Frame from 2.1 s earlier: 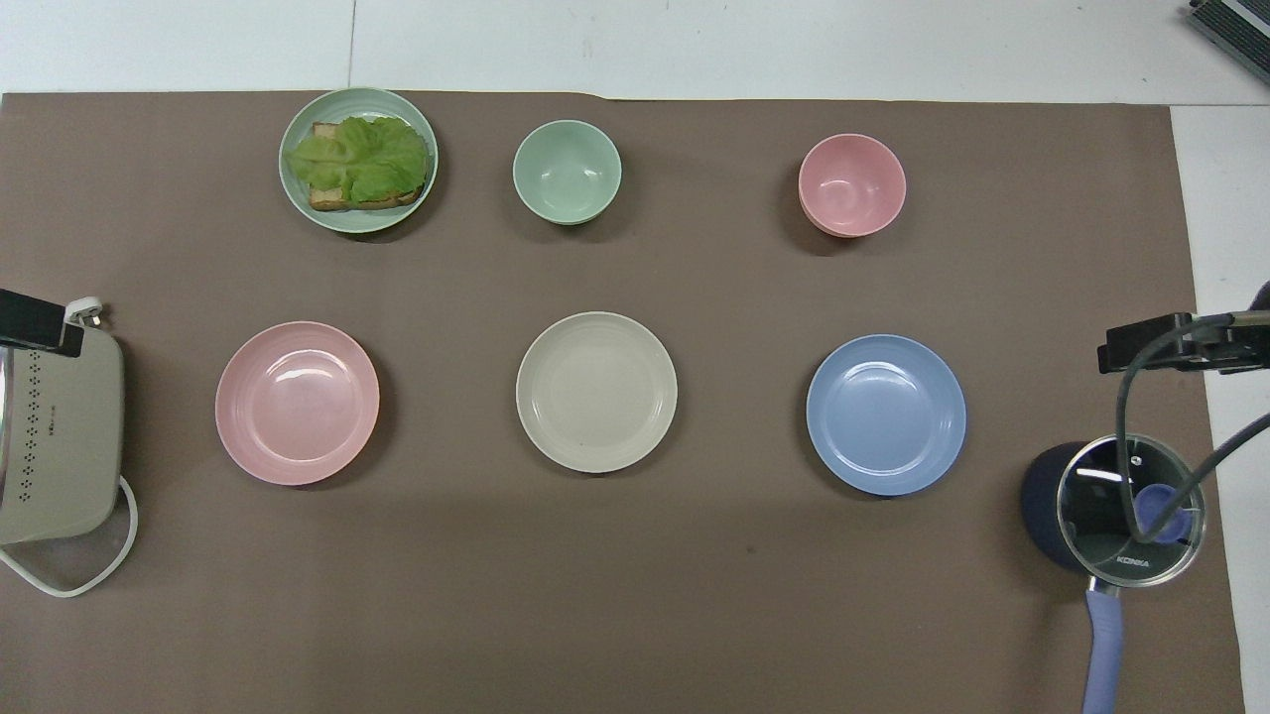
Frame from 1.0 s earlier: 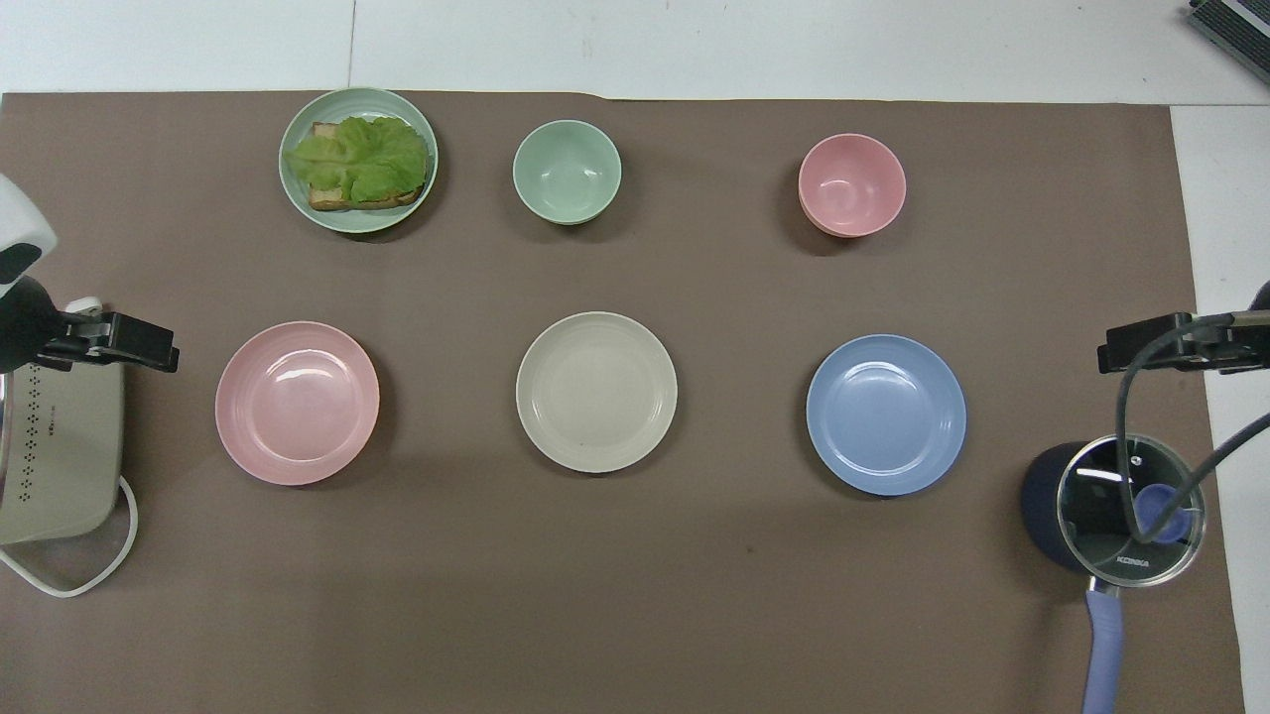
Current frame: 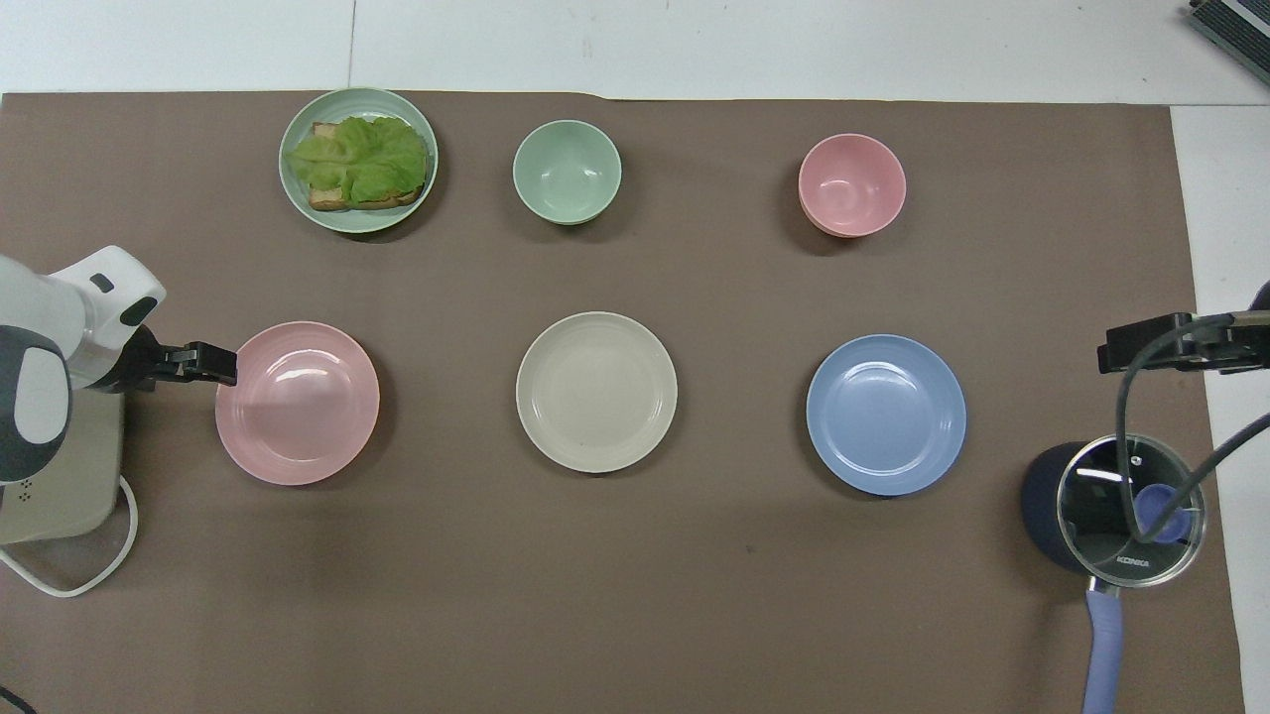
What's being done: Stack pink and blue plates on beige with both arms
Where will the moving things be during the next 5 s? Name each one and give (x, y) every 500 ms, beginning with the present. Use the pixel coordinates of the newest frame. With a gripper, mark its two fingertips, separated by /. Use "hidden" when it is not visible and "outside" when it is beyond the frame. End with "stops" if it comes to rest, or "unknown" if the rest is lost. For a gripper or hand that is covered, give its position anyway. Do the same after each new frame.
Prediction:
pink plate: (298, 403) (298, 403) (300, 401) (304, 398) (296, 397) (268, 386) (271, 381) (396, 376) (523, 349) (584, 352) (593, 368)
robot's left gripper: (221, 372)/(142, 378) (244, 393)/(170, 400) (247, 398)/(178, 409) (226, 404)/(213, 406) (206, 406)/(202, 407) (164, 388)/(159, 389) (167, 404)/(163, 406) (293, 393)/(289, 395) (439, 372)/(435, 374) (506, 383)/(503, 385) (517, 394)/(514, 396)

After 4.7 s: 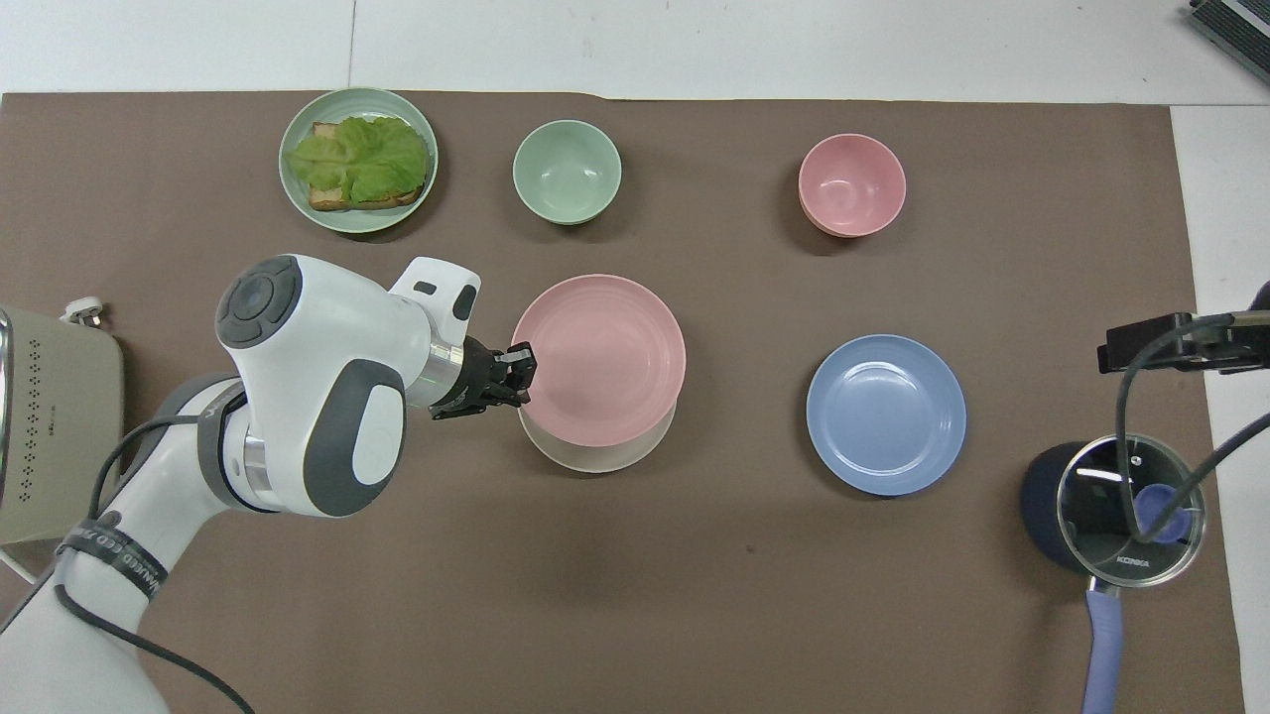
pink plate: (599, 361) (590, 373) (588, 374) (592, 383) stops
robot's left gripper: (519, 389)/(515, 391) (514, 400)/(511, 402) (514, 405)/(511, 407) (528, 391)/(494, 411) (534, 382)/(472, 415) (449, 365)/(377, 393) (337, 346)/(250, 371) (223, 334)/(120, 352) (84, 351)/outside (75, 348)/outside (73, 346)/outside

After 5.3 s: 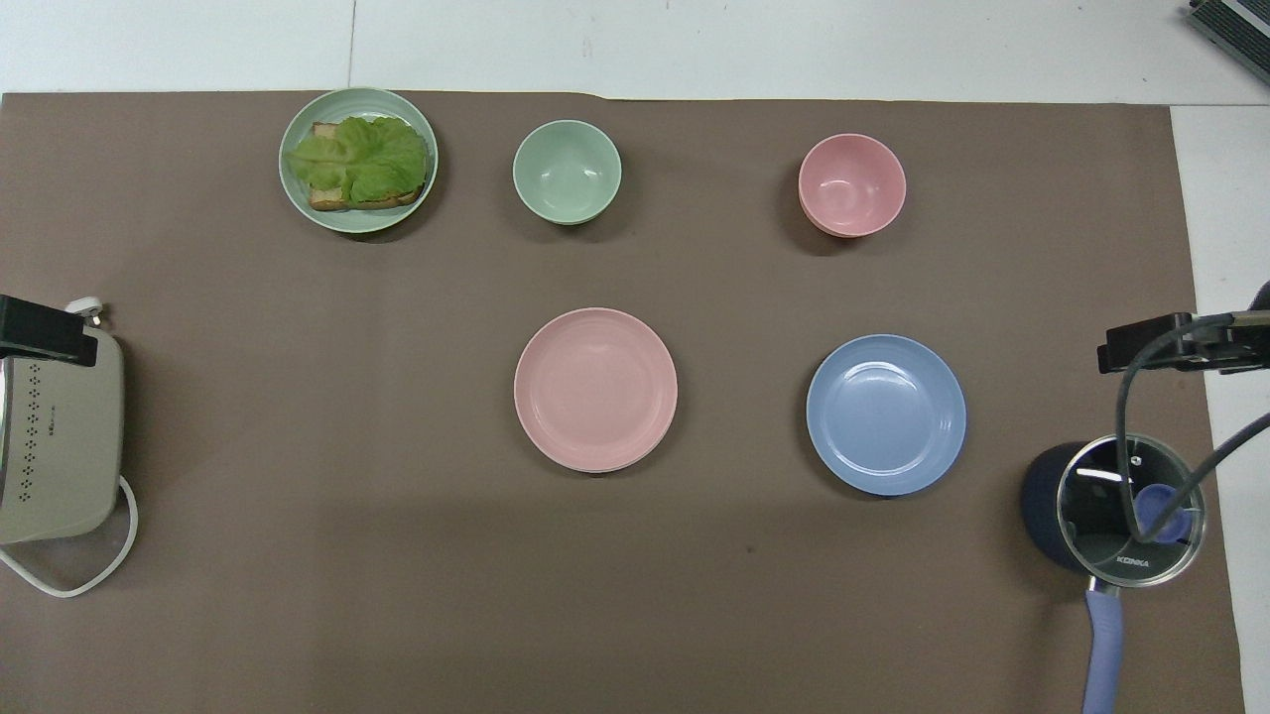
robot's right gripper: (1220, 360)/(1108, 359) (1220, 360)/(1108, 359) (1220, 360)/(1108, 359) (1220, 360)/(1108, 359) (1220, 360)/(1108, 359) (1220, 360)/(1108, 359) (1220, 360)/(1108, 359) (1227, 360)/(1115, 358) (1156, 345)/(1058, 348) (1042, 361)/(966, 370) (1010, 411)/(943, 420)

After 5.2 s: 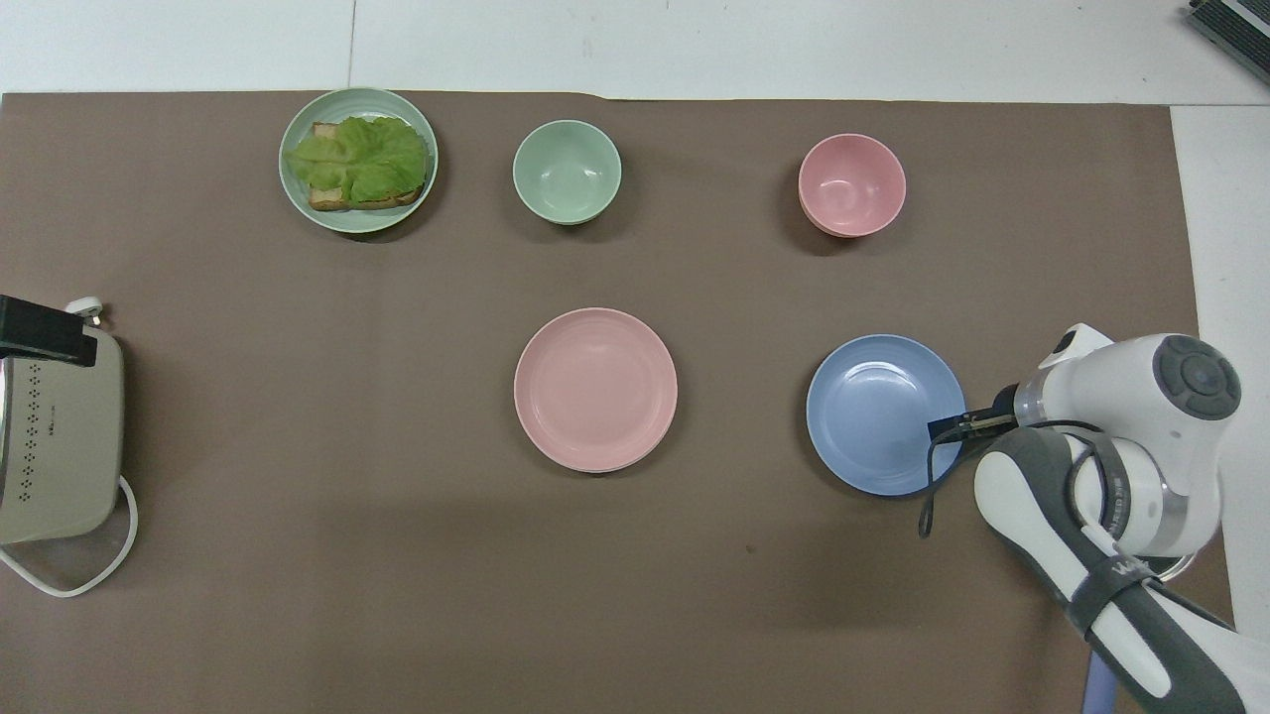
blue plate: (885, 415) (891, 420) (891, 430) (872, 410) (814, 384) (678, 362) (582, 363) (586, 371) (601, 387) stops
robot's right gripper: (999, 422)/(934, 432) (975, 429)/(943, 434) (963, 420)/(958, 421) (981, 396)/(977, 396) (904, 374)/(900, 375) (753, 361)/(749, 360) (656, 375)/(652, 374) (665, 378)/(662, 377) (680, 392)/(676, 392) (704, 384)/(662, 383) (843, 308)/(767, 306)

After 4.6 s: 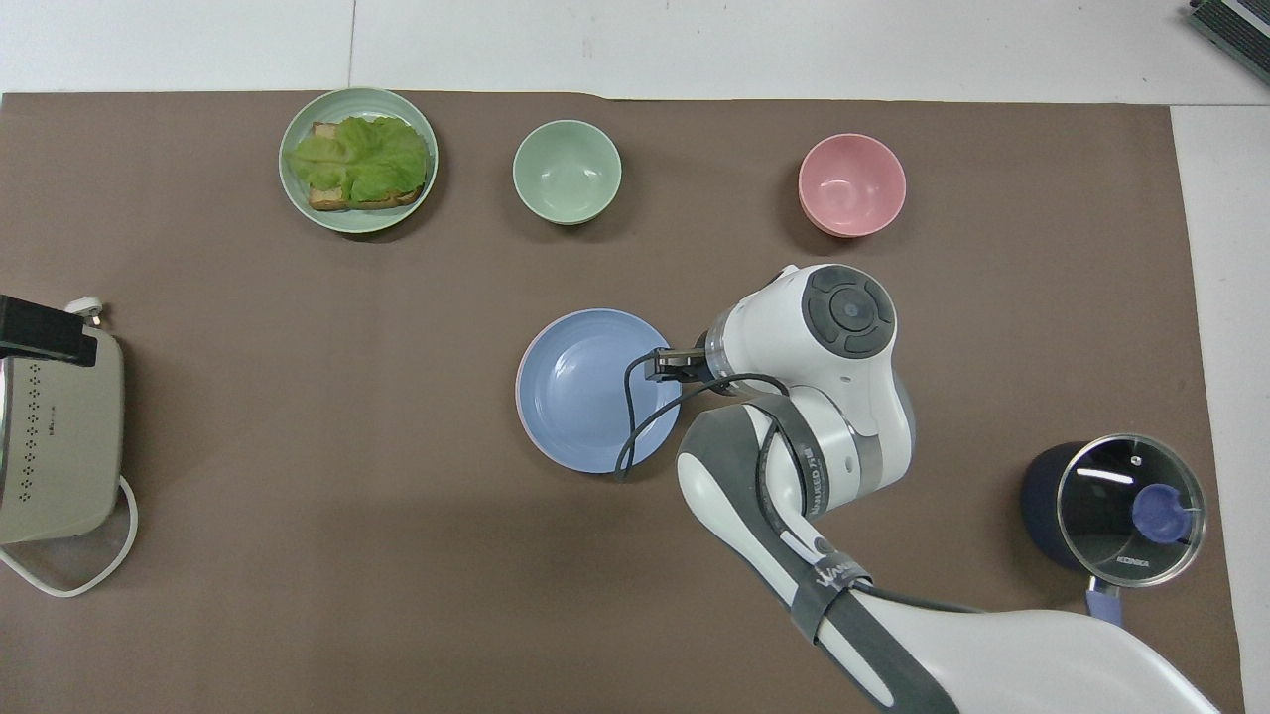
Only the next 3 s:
robot's right gripper: (718, 373)/(663, 372) (885, 303)/(806, 297) (1027, 314)/(936, 300) (1135, 350)/(1026, 334) (1237, 369)/(1120, 360) (1216, 373)/(1101, 366) (1219, 371)/(1104, 365)

